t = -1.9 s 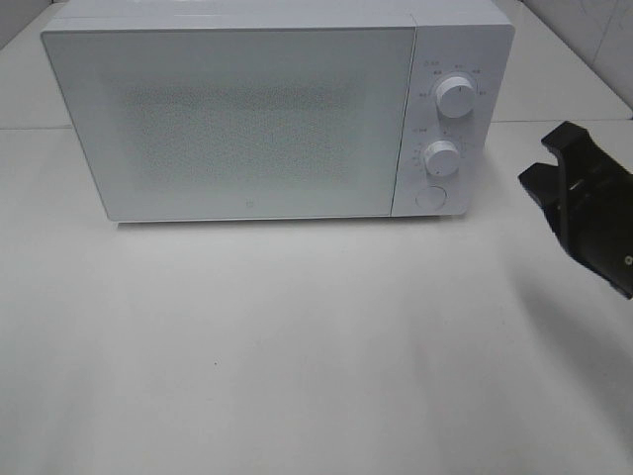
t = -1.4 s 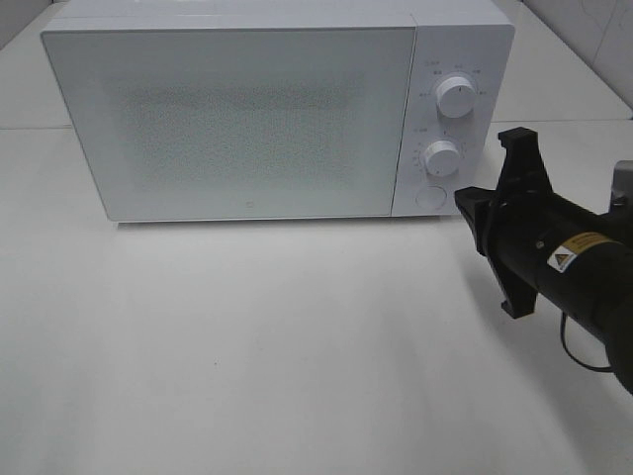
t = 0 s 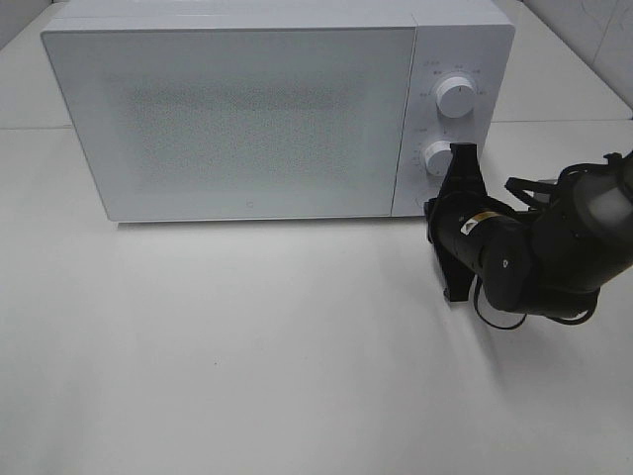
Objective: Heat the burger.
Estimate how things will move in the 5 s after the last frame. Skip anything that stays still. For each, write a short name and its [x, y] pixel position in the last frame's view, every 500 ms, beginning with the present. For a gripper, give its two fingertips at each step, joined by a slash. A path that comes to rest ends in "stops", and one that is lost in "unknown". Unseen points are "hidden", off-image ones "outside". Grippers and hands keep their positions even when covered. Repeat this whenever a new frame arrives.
white microwave door: [242, 125] [242, 125] [242, 125] [240, 131] [226, 162] [184, 191] [144, 214] stops
right gripper: [431, 201]/[431, 208] [429, 198]/[429, 205] [428, 196]/[428, 203] [426, 194]/[426, 201] [426, 192]/[426, 199] [427, 191]/[427, 198] [427, 190]/[427, 197] [428, 191]/[428, 198] [446, 204]/[447, 211] [440, 215]/[450, 230] [399, 241]/[435, 264]

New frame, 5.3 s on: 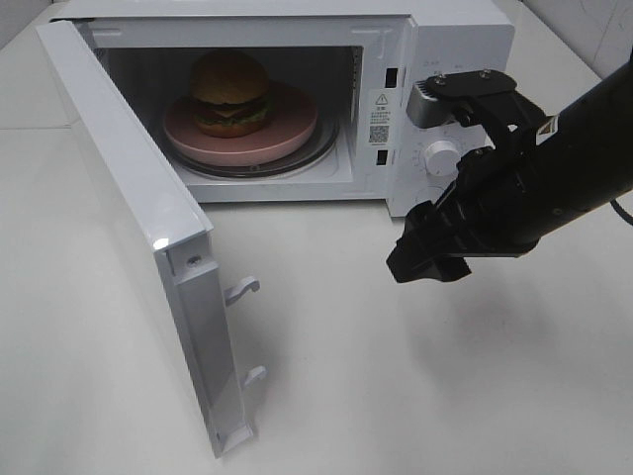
right gripper: [393, 263]/[440, 271] [384, 265]/[435, 272] [341, 265]/[380, 256] [304, 246]/[337, 230] [286, 230]/[316, 212] [277, 223]/[305, 205] [268, 217]/[295, 198] [262, 202]/[289, 186] [258, 191]/[284, 178] [247, 183]/[273, 180] [241, 184]/[266, 185]

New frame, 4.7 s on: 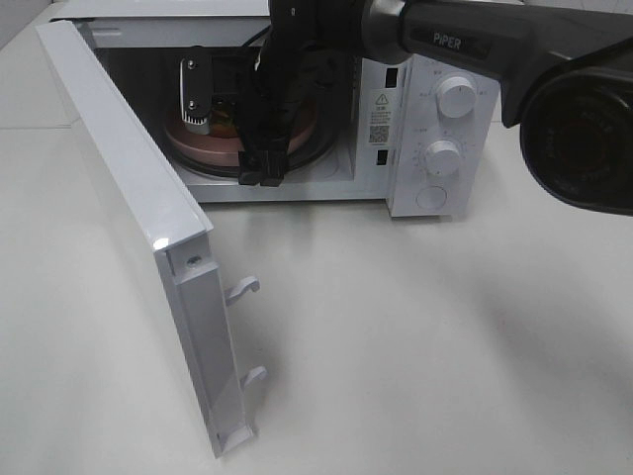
pink plate: [240, 124] [240, 124] [240, 124] [240, 124] [241, 126] [244, 132] [253, 138] [266, 144] [269, 149] [265, 147] [262, 137]
burger: [230, 94] [230, 94] [230, 94] [230, 94] [231, 96] [234, 101] [242, 108] [253, 114] [255, 117] [250, 114] [247, 102]
right gripper: [242, 180]/[268, 180] [239, 186]/[264, 189] [238, 206]/[262, 210] [235, 206]/[259, 210] [234, 194]/[258, 206] [238, 180]/[261, 196] [251, 178]/[270, 193] [269, 182]/[281, 196] [280, 186]/[287, 200] [286, 185]/[289, 199] [294, 178]/[296, 191]

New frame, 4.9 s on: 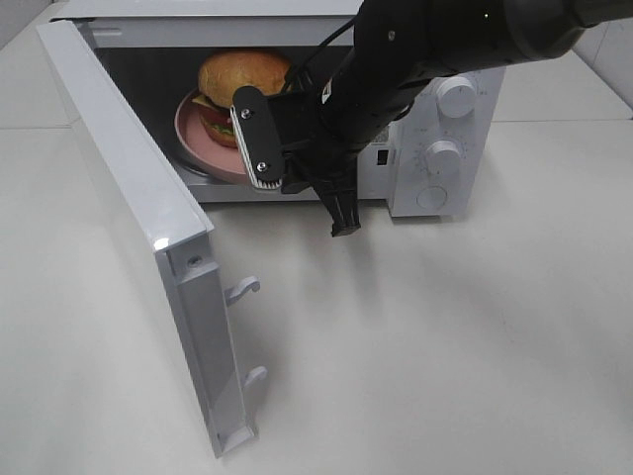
pink plate: [261, 135] [263, 148] [273, 153] [282, 147] [308, 149] [354, 154] [411, 166] [486, 175] [578, 178] hidden hidden
burger: [247, 101] [248, 106] [259, 109] [271, 99] [299, 101] [347, 103] [407, 110] [482, 118] [584, 127] hidden hidden
right gripper: [291, 175]/[293, 188] [306, 191]/[308, 203] [317, 198]/[319, 210] [325, 196]/[327, 208] [350, 201]/[352, 214] [405, 210]/[407, 223] [475, 225]/[477, 238] [555, 239]/[557, 252] [610, 238]/[605, 254] outside outside

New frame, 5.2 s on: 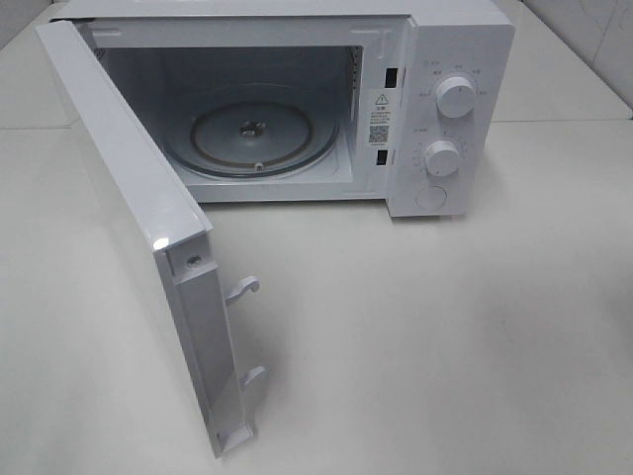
right gripper: outside outside outside [609, 319]/[621, 336] [610, 287]/[618, 319] [612, 254]/[615, 300] outside outside outside outside outside

